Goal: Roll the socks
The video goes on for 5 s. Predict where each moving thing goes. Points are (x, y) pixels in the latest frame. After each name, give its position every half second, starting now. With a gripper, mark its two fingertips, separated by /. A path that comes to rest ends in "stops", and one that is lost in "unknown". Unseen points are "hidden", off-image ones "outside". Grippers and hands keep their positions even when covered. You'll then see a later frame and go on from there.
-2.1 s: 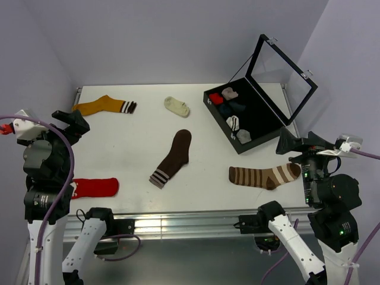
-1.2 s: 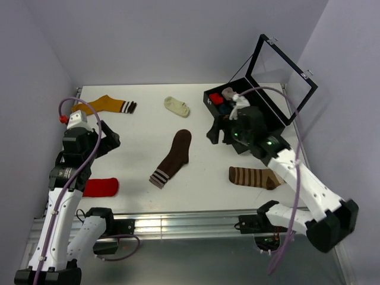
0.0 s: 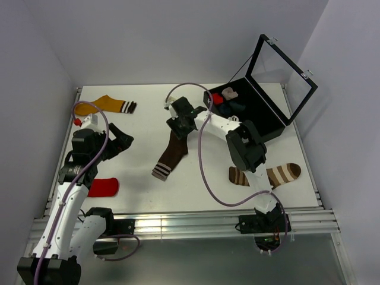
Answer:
robot's left gripper: (117, 147)/(132, 138) (110, 141)/(126, 131) (107, 144)/(124, 133) (106, 147)/(122, 135) (106, 147)/(122, 135) (108, 147)/(124, 136) (119, 152)/(134, 142) (133, 162)/(145, 152) (142, 166)/(147, 161) (149, 173)/(154, 170) (155, 168)/(158, 166)
robot's right gripper: (177, 138)/(184, 133) (163, 170)/(169, 161) (163, 182)/(167, 174) (164, 182)/(168, 174) (160, 179)/(163, 172) (160, 176)/(160, 176) (163, 172)/(163, 172) (163, 167)/(163, 167) (165, 170)/(165, 170) stops

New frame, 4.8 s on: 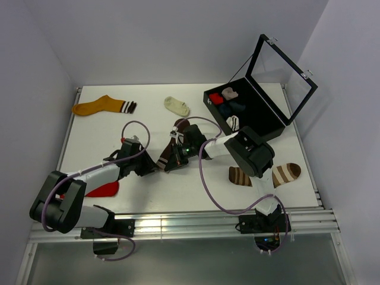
robot's left gripper: (154, 170)/(158, 167) (156, 167)/(158, 165) (156, 166)/(158, 165) (157, 165)/(158, 164) (154, 165)/(160, 160) (151, 170)/(154, 167) (154, 168)/(157, 166) (158, 163)/(161, 160) (160, 160)/(160, 160) stops
robot's right gripper: (165, 170)/(165, 170) (165, 169)/(166, 169) (165, 169)/(168, 168) (166, 167)/(166, 167) (167, 168)/(167, 168) (167, 167)/(167, 167) (167, 168)/(167, 168) (167, 168)/(167, 168) (166, 166)/(168, 167) (167, 161)/(174, 158) (164, 168)/(169, 163)

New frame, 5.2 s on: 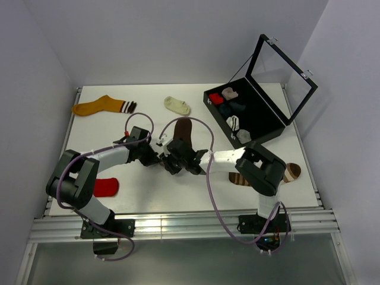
robot's left gripper: (159, 161)/(159, 161) (153, 165)/(160, 159) (151, 169)/(159, 162) (158, 163)/(161, 160) (160, 161)/(160, 161) (159, 161)/(159, 161) (159, 161)/(159, 161) (157, 161)/(159, 160) (144, 167)/(154, 158) (152, 170)/(160, 162) (159, 167)/(161, 165)
robot's right gripper: (166, 168)/(169, 166) (167, 165)/(167, 165) (169, 166)/(169, 166) (169, 167)/(169, 167) (170, 161)/(174, 160) (163, 168)/(166, 164) (166, 170)/(169, 167) (166, 167)/(166, 167) (168, 168)/(168, 168) stops

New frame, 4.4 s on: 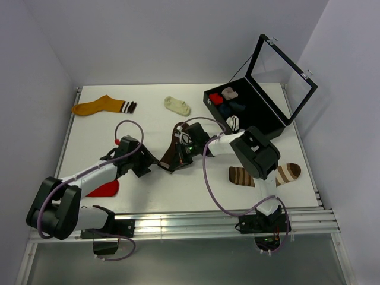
robot's left gripper: (150, 170)/(159, 161) (158, 167)/(161, 164) (161, 163)/(161, 163) (162, 163)/(162, 162) (161, 163)/(163, 162) (151, 168)/(163, 159) (155, 166)/(164, 158) (160, 165)/(165, 160) (164, 163)/(166, 161) stops
robot's right gripper: (169, 170)/(169, 170) (169, 170)/(169, 170) (170, 166)/(174, 165) (166, 168)/(170, 163) (168, 168)/(168, 168) (170, 162)/(170, 162) (173, 167)/(173, 167) (173, 167)/(173, 167) (173, 163)/(179, 162) (169, 167)/(174, 162) (170, 168)/(174, 163)

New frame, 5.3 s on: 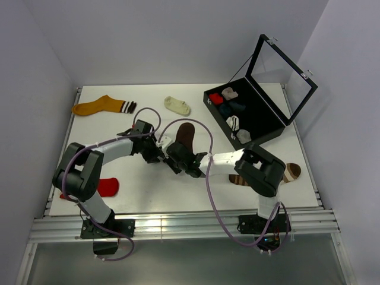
dark brown sock with striped cuff: (181, 145) (179, 150) (178, 150) (179, 150) (180, 149) (180, 149) (180, 151) stops
robot's left gripper: (159, 160)/(165, 157) (146, 165)/(157, 156) (152, 170)/(161, 163) (161, 165)/(165, 162) (165, 162)/(168, 160) (165, 162)/(168, 160) (163, 161)/(170, 158) (146, 161)/(158, 151) (153, 169)/(162, 162) (161, 165)/(163, 163) (163, 162)/(166, 160)

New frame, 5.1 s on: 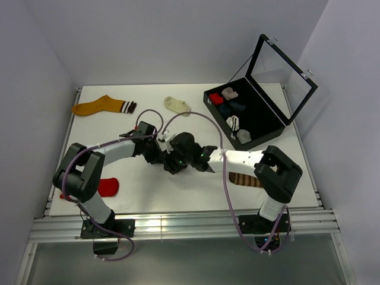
robot's left gripper: (163, 162)/(166, 160) (163, 160)/(166, 159) (163, 158)/(166, 157) (164, 158)/(167, 157) (164, 158)/(167, 157) (165, 158)/(168, 157) (153, 158)/(166, 152) (151, 163)/(162, 156) (162, 164)/(168, 160) (166, 160)/(171, 158) (168, 159)/(172, 157)
robot's right gripper: (165, 168)/(171, 162) (168, 172)/(172, 166) (169, 168)/(172, 163) (169, 168)/(174, 162) (171, 167)/(175, 162) (174, 161)/(176, 160) (173, 162)/(173, 162) (174, 164)/(174, 164) (176, 165)/(176, 165) (177, 159)/(182, 157) (177, 165)/(182, 160)

